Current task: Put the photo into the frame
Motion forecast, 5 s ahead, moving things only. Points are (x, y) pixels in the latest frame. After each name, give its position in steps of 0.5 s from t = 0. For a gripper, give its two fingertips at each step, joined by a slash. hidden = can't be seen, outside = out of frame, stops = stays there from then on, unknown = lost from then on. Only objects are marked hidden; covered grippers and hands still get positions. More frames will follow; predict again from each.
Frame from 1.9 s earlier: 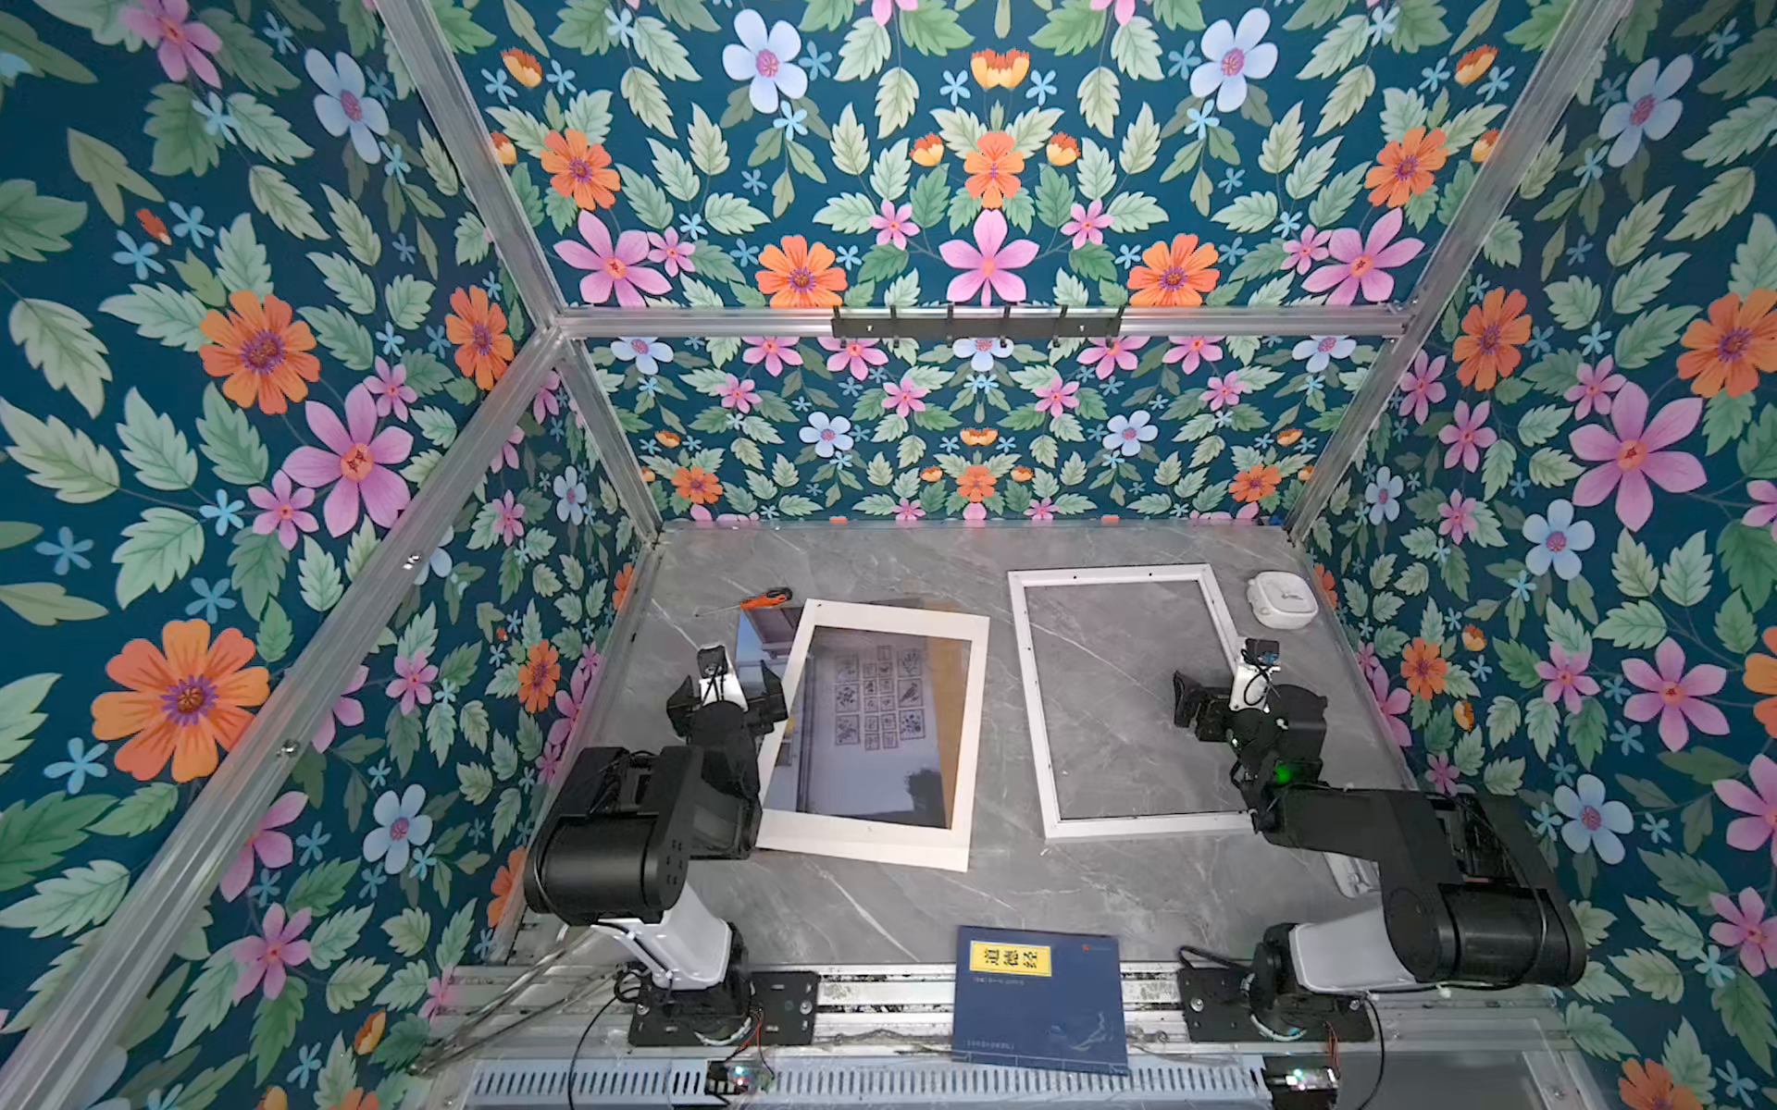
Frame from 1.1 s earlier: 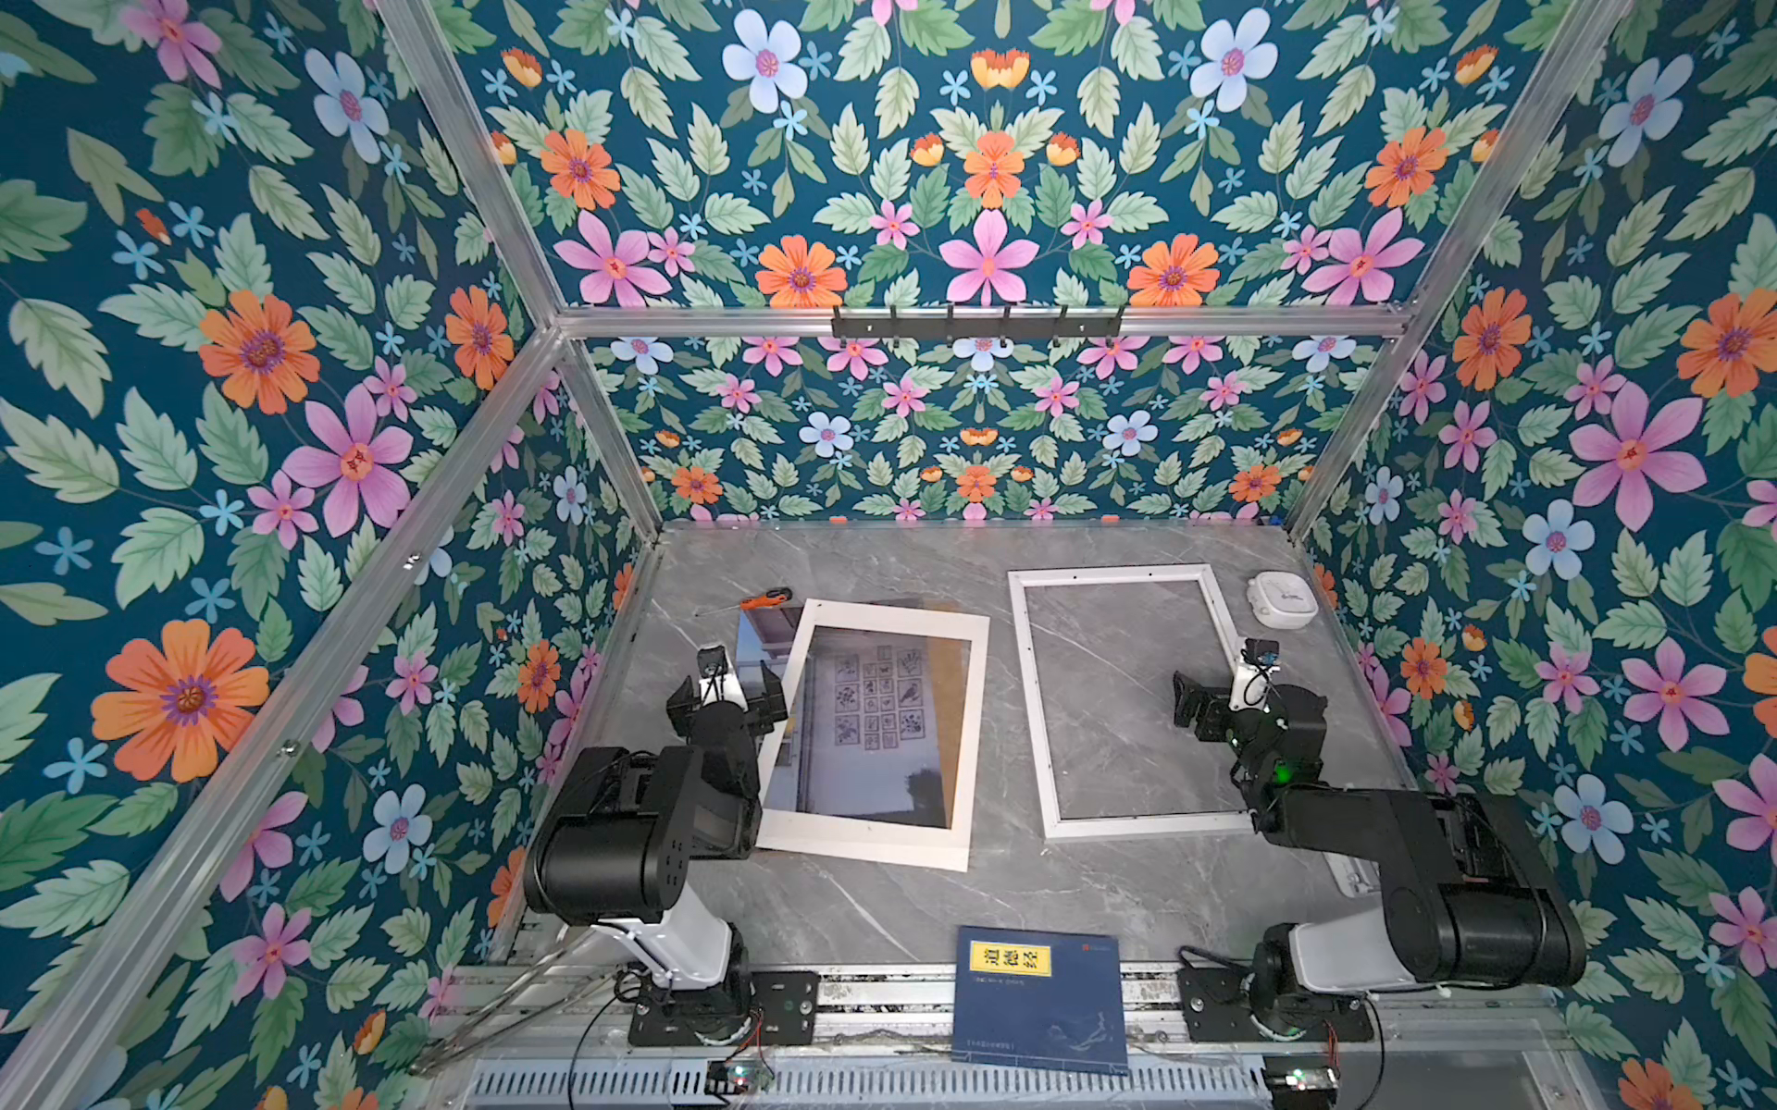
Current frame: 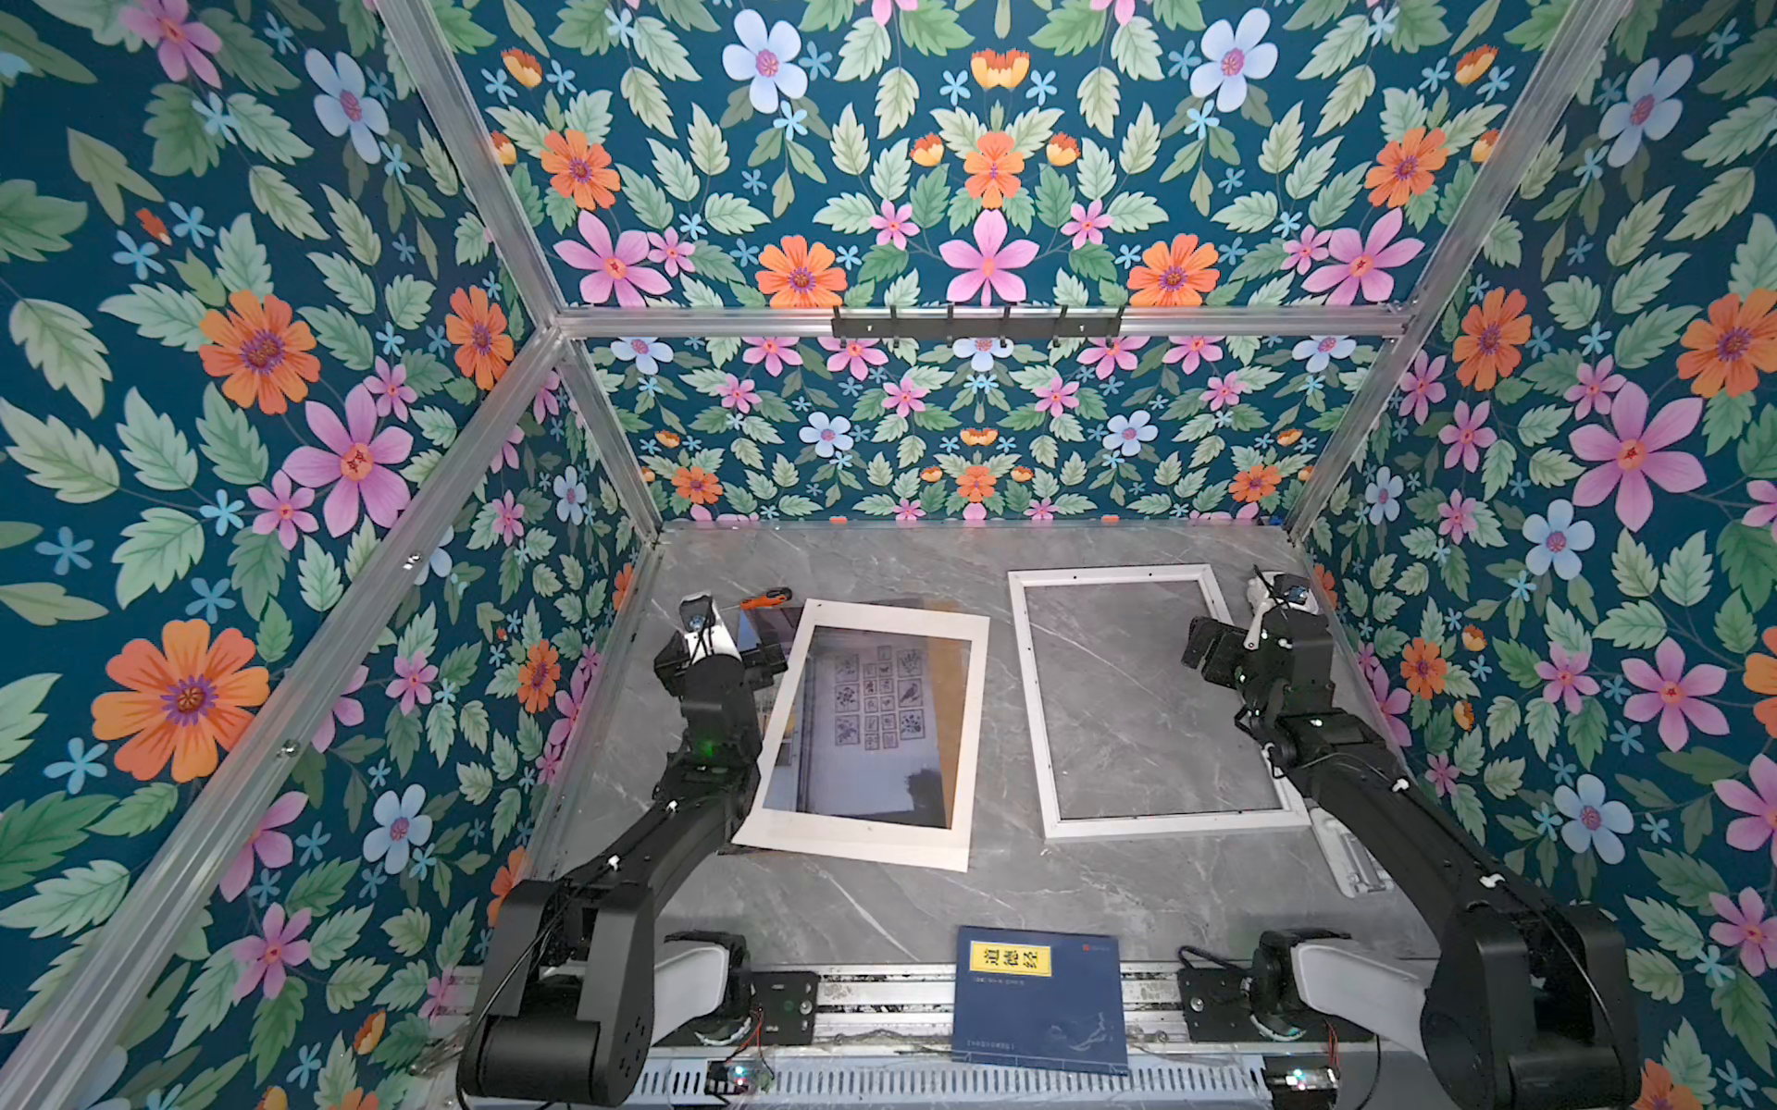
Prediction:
robot's left gripper: (677, 635)/(749, 614) (761, 682)/(822, 666) (825, 748)/(884, 735) (820, 781)/(881, 764) (813, 794)/(874, 779) (812, 799)/(873, 783) (812, 799)/(873, 783) (813, 792)/(875, 776) (821, 732)/(882, 714) (879, 709)/(930, 692) (927, 731)/(968, 714)
robot's right gripper: (1197, 622)/(1265, 643) (1081, 695)/(1133, 714) (985, 789)/(1040, 803) (973, 818)/(1020, 831) (972, 826)/(1015, 841) (968, 819)/(999, 836) (960, 804)/(981, 817) (969, 801)/(971, 802) (1004, 756)/(1006, 756) (1124, 774)/(1126, 775) (1176, 779)/(1178, 780)

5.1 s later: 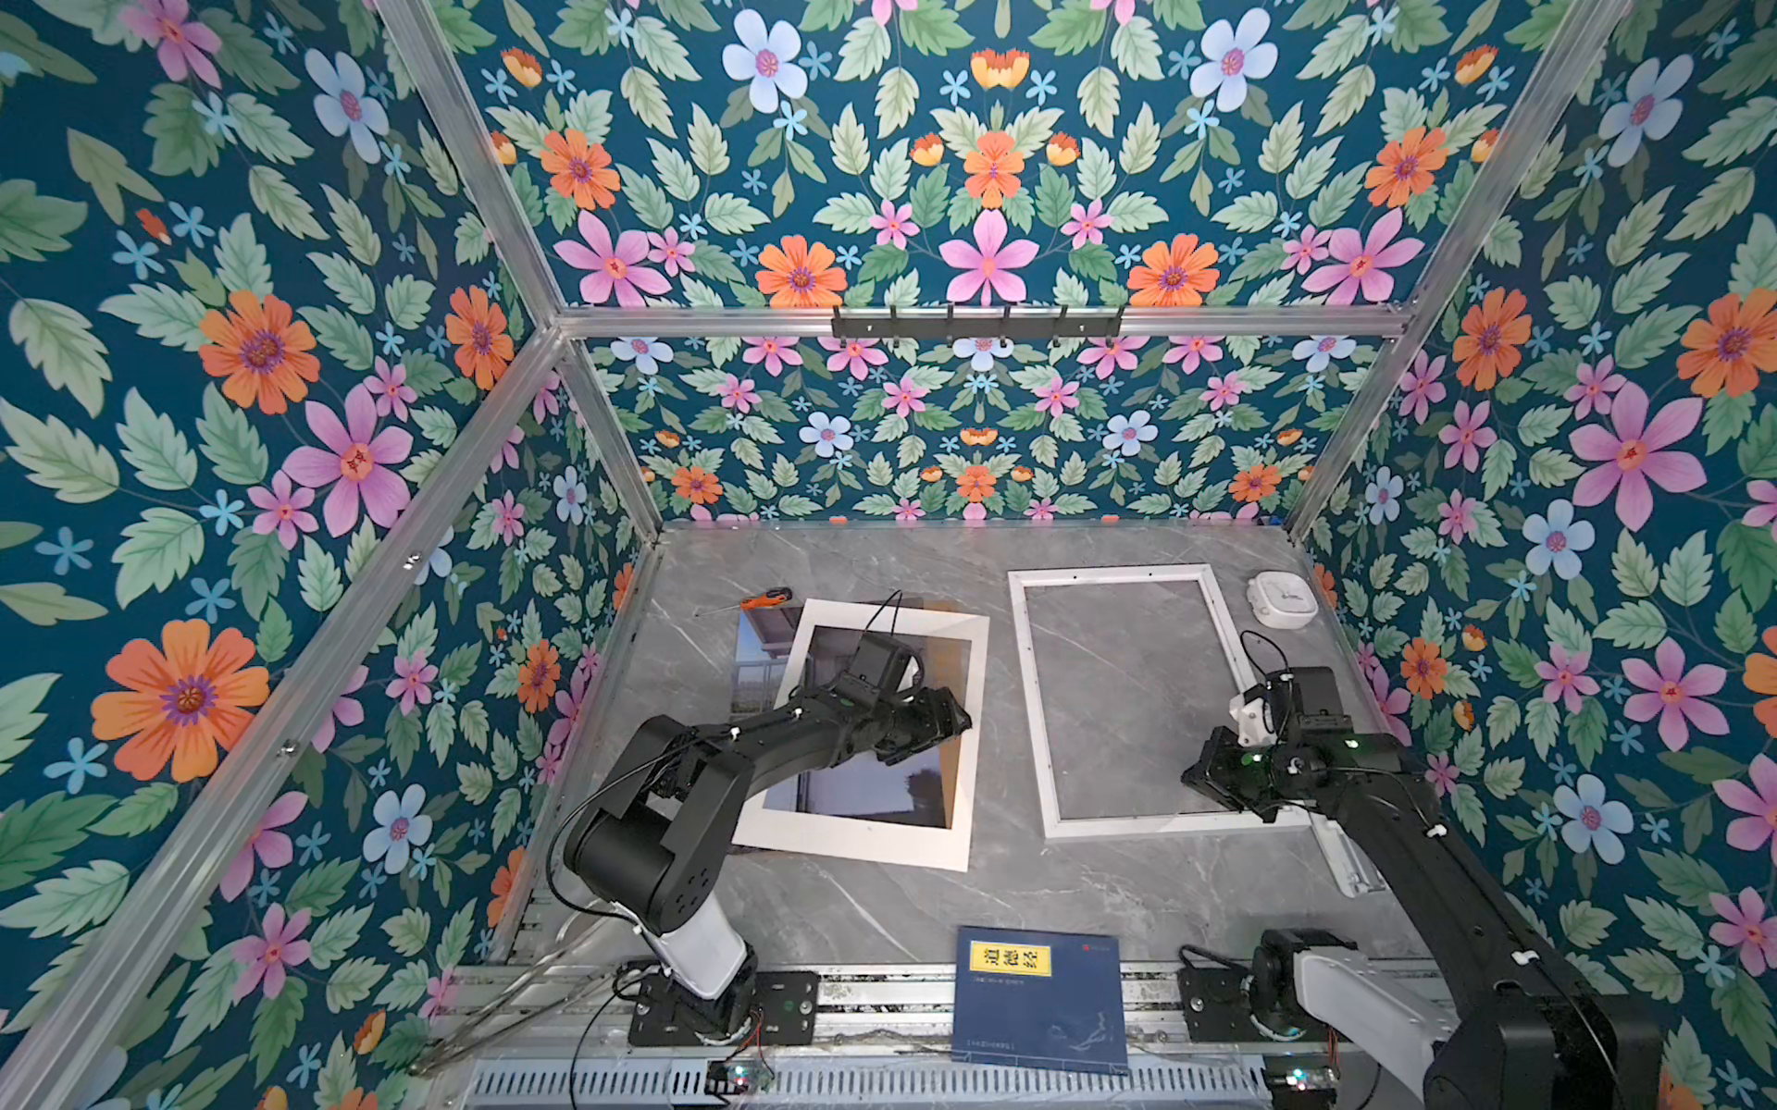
robot's left gripper: (928, 740)/(968, 721) (957, 763)/(991, 745) (967, 799)/(998, 779) (997, 797)/(1011, 785) (1020, 761)/(1020, 761) (1036, 731)/(1036, 731) (1067, 709)/(1067, 709) stops
robot's right gripper: (1182, 777)/(1184, 778) (1207, 776)/(1209, 777) (1207, 779)/(1209, 781) (1207, 782)/(1208, 784) (1212, 770)/(1214, 772) (1233, 750)/(1235, 752) (1250, 736)/(1253, 738) (1263, 732)/(1265, 734) (1259, 738)/(1261, 740) stops

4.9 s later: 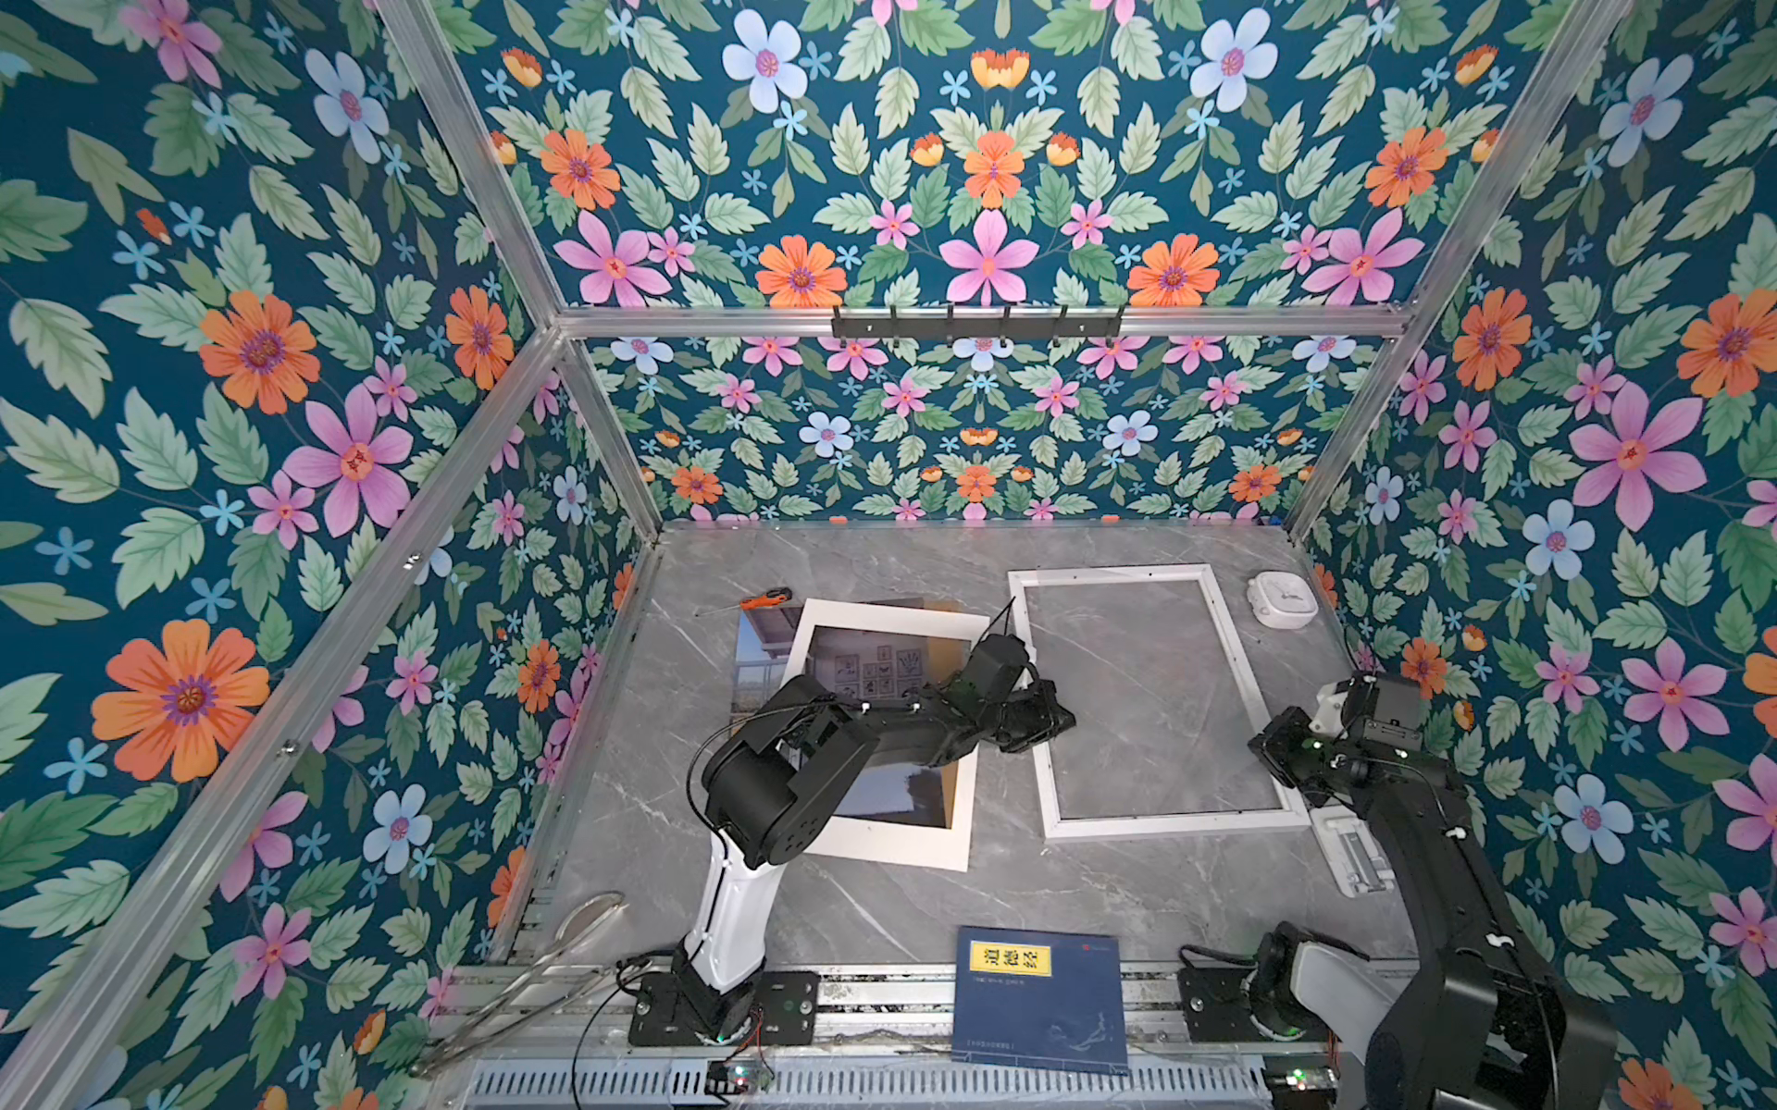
white picture frame: (1141, 697) (1143, 694) (1146, 694) (1147, 694) (1147, 693) (1144, 691) (1120, 691) (1113, 691) stops
robot's left gripper: (1071, 716)/(1071, 716) (1070, 721)/(1070, 721) (1076, 717)/(1076, 717) (1074, 720)/(1074, 720) (1076, 718)/(1076, 718) (1069, 718)/(1069, 718) (1040, 717)/(1040, 717) (1022, 711)/(1022, 711) (1020, 713)/(1020, 713) (994, 708)/(994, 708) (939, 717)/(939, 717)
robot's right gripper: (1251, 742)/(1252, 744) (1253, 745)/(1255, 748) (1256, 742)/(1263, 750) (1258, 701)/(1310, 756) (1254, 689)/(1302, 739) (1234, 684)/(1277, 733) (1212, 686)/(1244, 734) (1208, 698)/(1239, 747) (1199, 717)/(1246, 762) (1189, 720)/(1230, 764) (1143, 715)/(1176, 749)

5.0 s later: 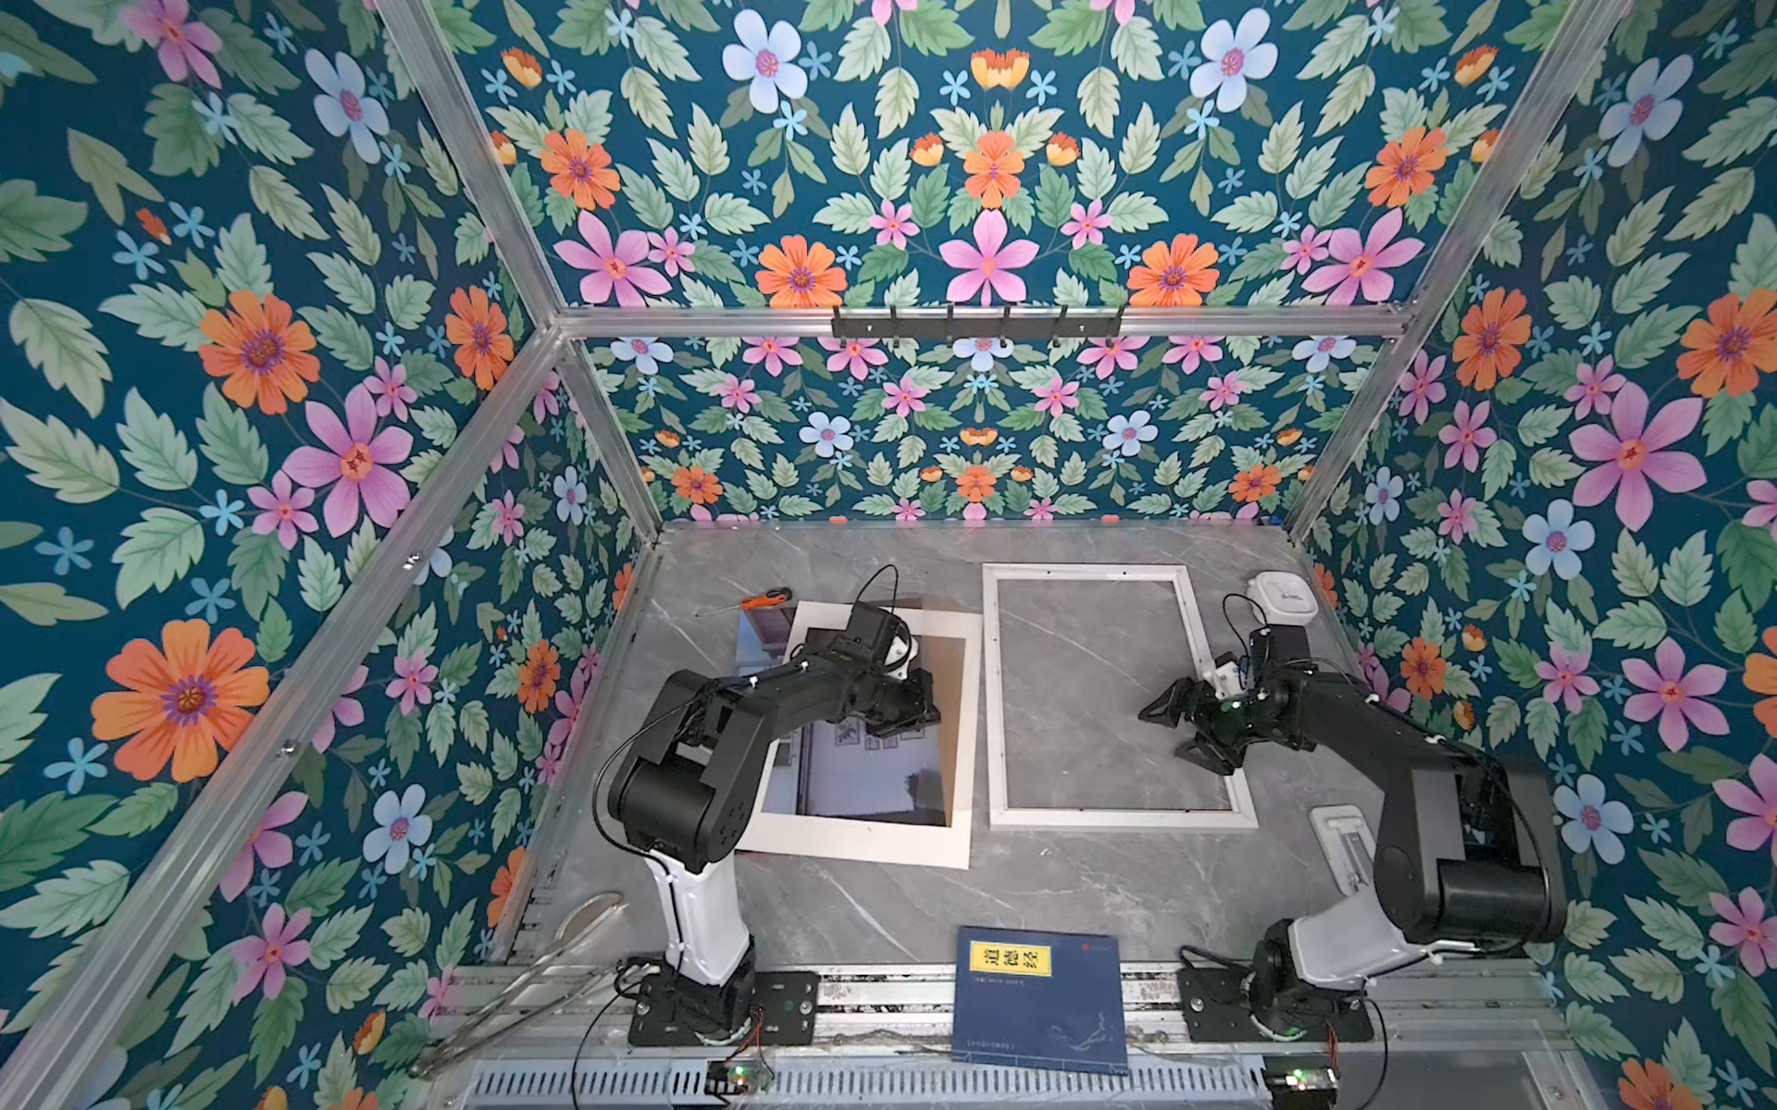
robot's left gripper: (939, 717)/(939, 717) (928, 721)/(928, 721) (927, 724)/(927, 724) (927, 725)/(927, 725) (932, 709)/(932, 709) (979, 697)/(979, 697) (1014, 693)/(1014, 693) (1025, 684)/(1025, 684) (1024, 689)/(1024, 689) stops
robot's right gripper: (1143, 715)/(1176, 749) (1114, 727)/(1137, 755) (1107, 728)/(1125, 755) (1100, 733)/(1108, 748) (1110, 717)/(1110, 719) (1167, 706)/(1169, 708) (1203, 734)/(1205, 736) (1199, 719)/(1200, 722) stops

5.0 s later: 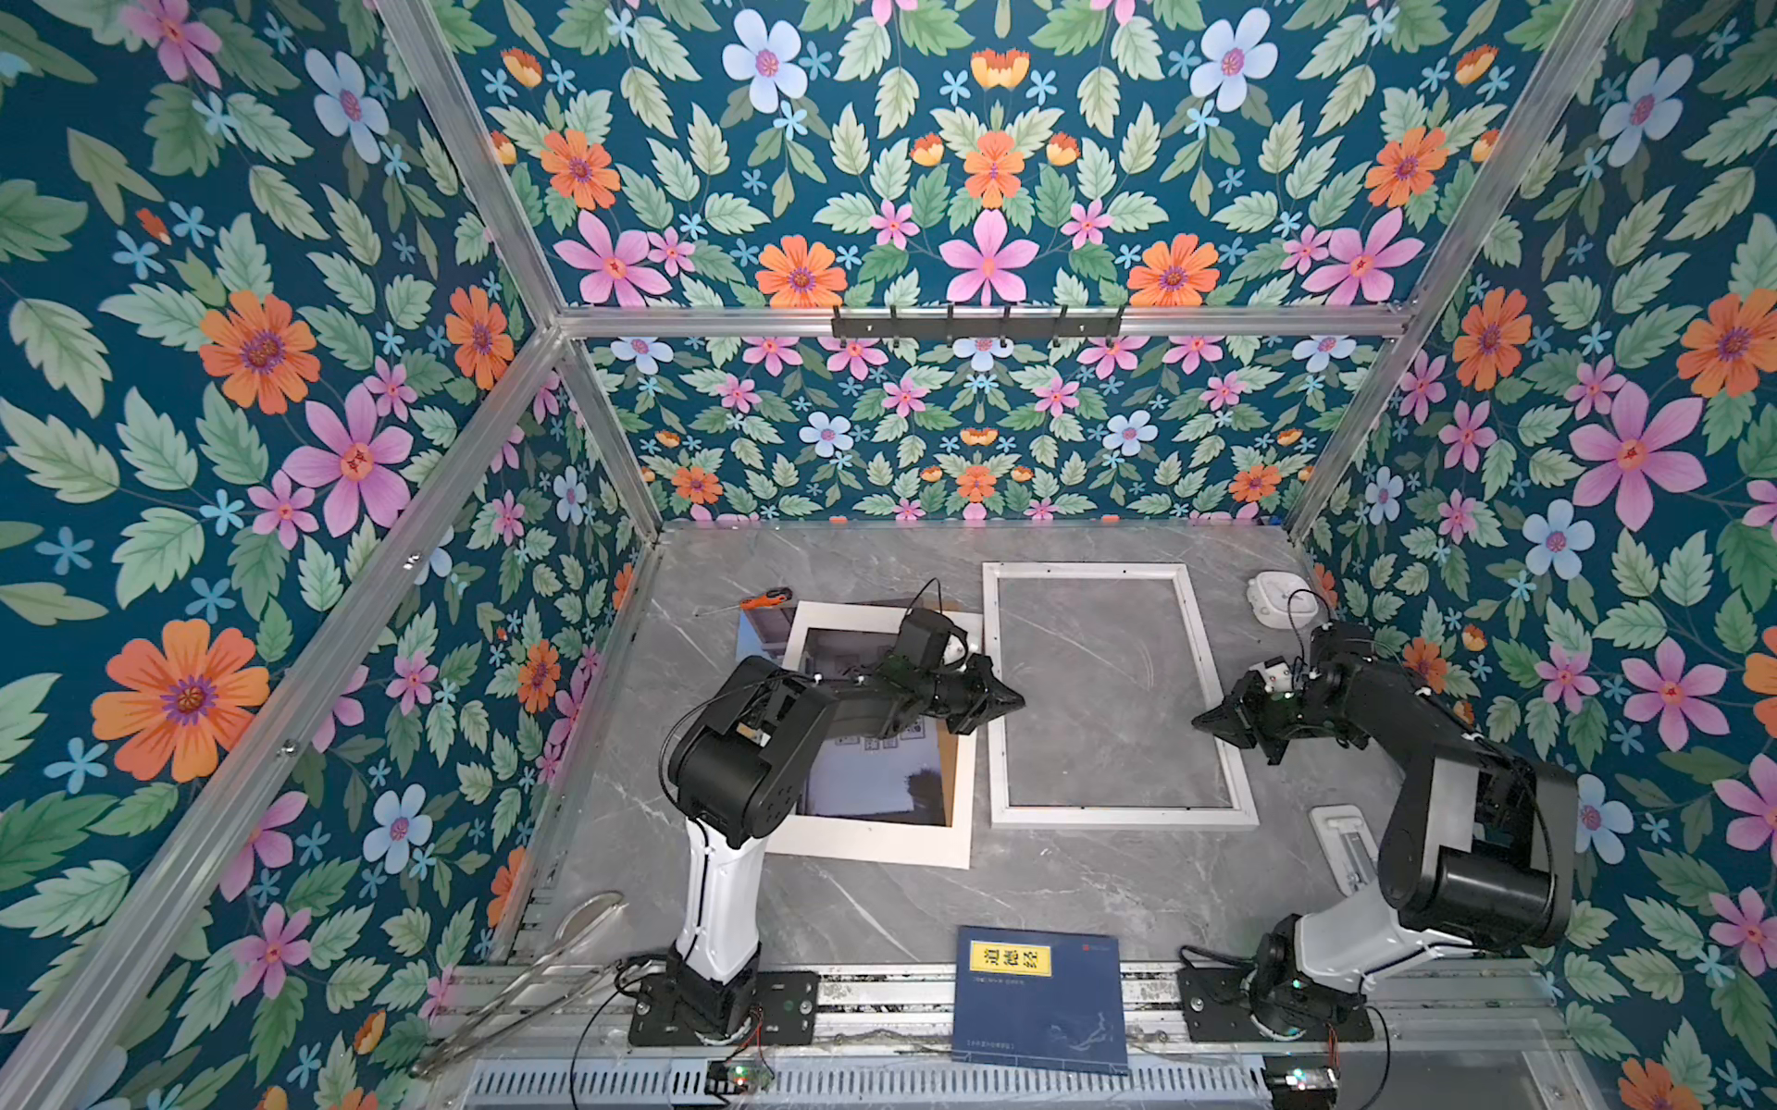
robot's left gripper: (1021, 698)/(1021, 698) (1021, 699)/(1021, 699) (1021, 700)/(1021, 700) (1026, 700)/(1026, 700) (1026, 703)/(1026, 703) (1026, 701)/(1026, 701) (1026, 703)/(1026, 703) (1017, 702)/(1031, 688) (998, 712)/(1017, 700) (951, 707)/(974, 693) (912, 709)/(937, 693)
robot's right gripper: (1195, 721)/(1196, 723) (1199, 715)/(1201, 717) (1198, 720)/(1199, 722) (1201, 719)/(1202, 721) (1204, 715)/(1210, 726) (1219, 700)/(1243, 731) (1216, 709)/(1243, 742) (1202, 708)/(1230, 740) (1131, 704)/(1165, 724) (1030, 710)/(1064, 726) (980, 739)/(1014, 755)

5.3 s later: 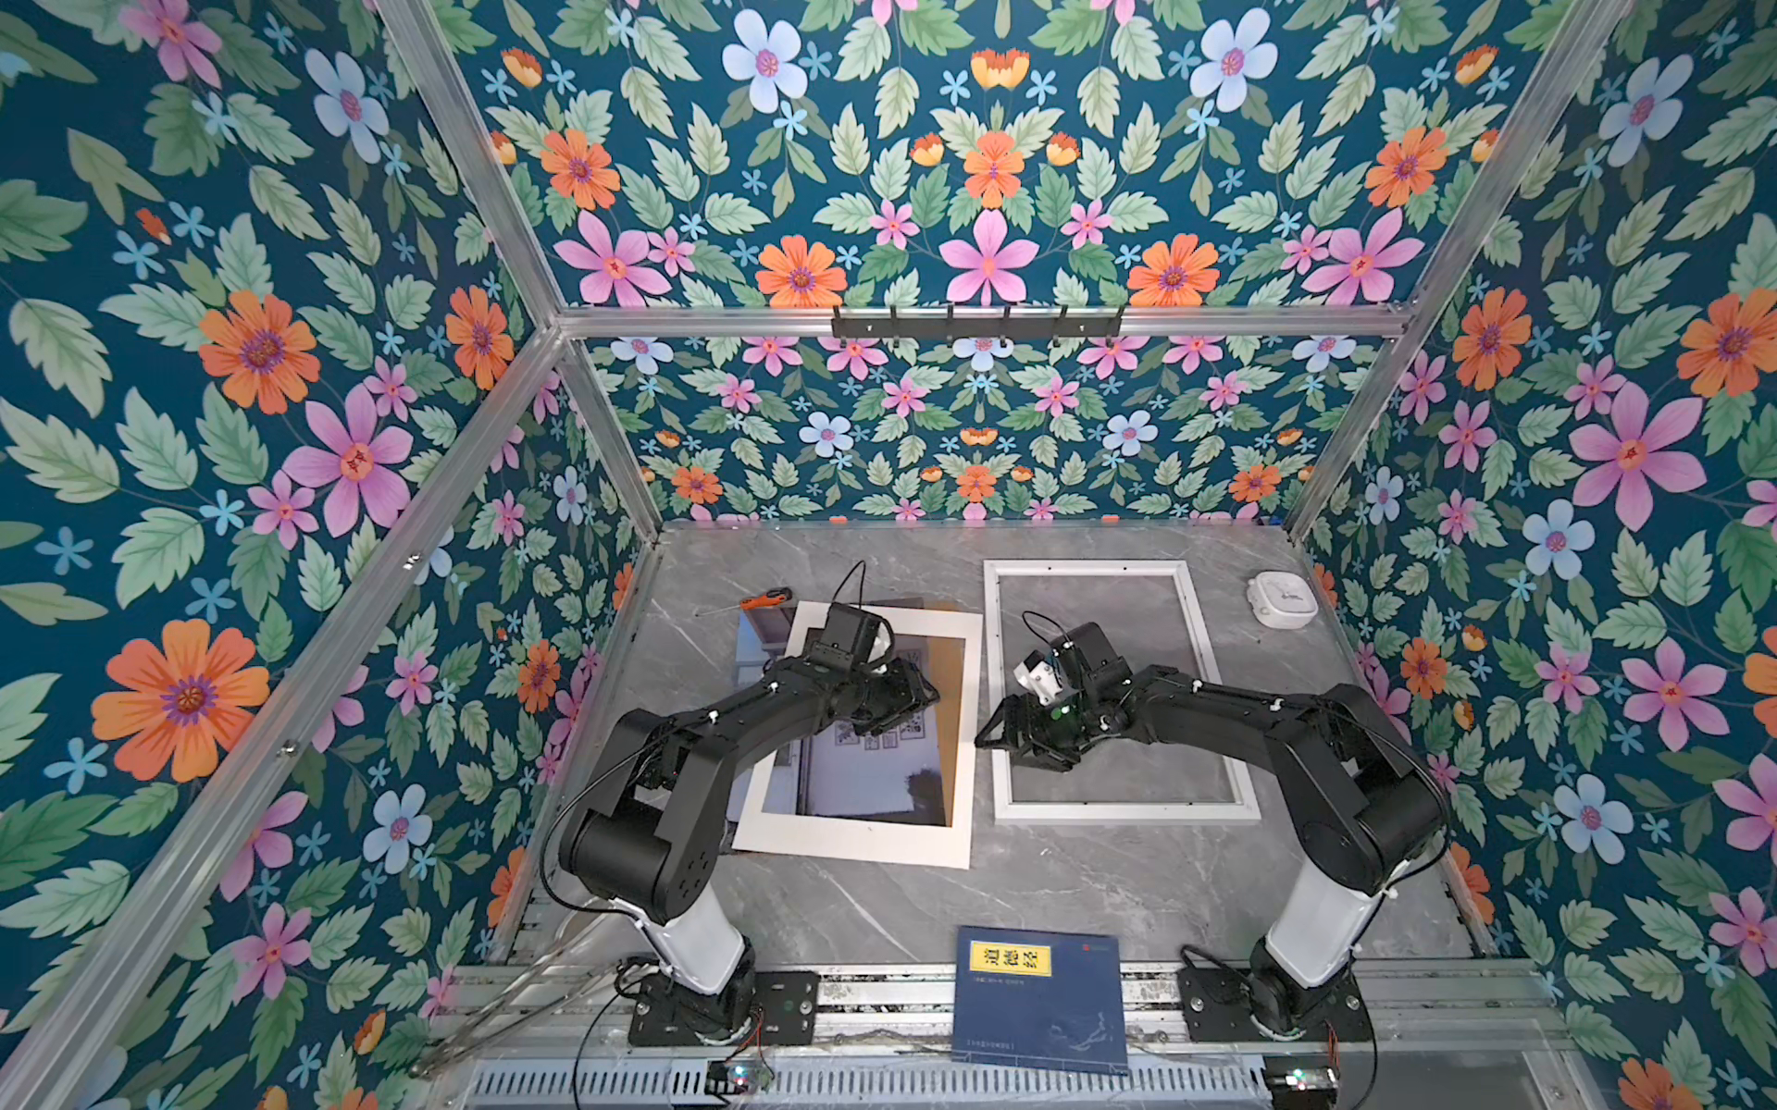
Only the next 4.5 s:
robot's left gripper: (912, 711)/(937, 695) (901, 703)/(927, 688) (902, 702)/(928, 687) (904, 702)/(931, 687) (905, 706)/(932, 691) (905, 707)/(932, 691) (886, 703)/(916, 688) (826, 726)/(859, 709) (837, 758)/(870, 739) (849, 814)/(883, 795)
robot's right gripper: (978, 742)/(1012, 758) (985, 716)/(1021, 729) (1102, 736)/(1148, 761) (1148, 759)/(1194, 793) (1146, 756)/(1192, 790) (1147, 757)/(1193, 790) (1135, 708)/(1178, 736) (999, 727)/(1057, 734) (943, 809)/(1004, 811) (941, 848)/(987, 862)

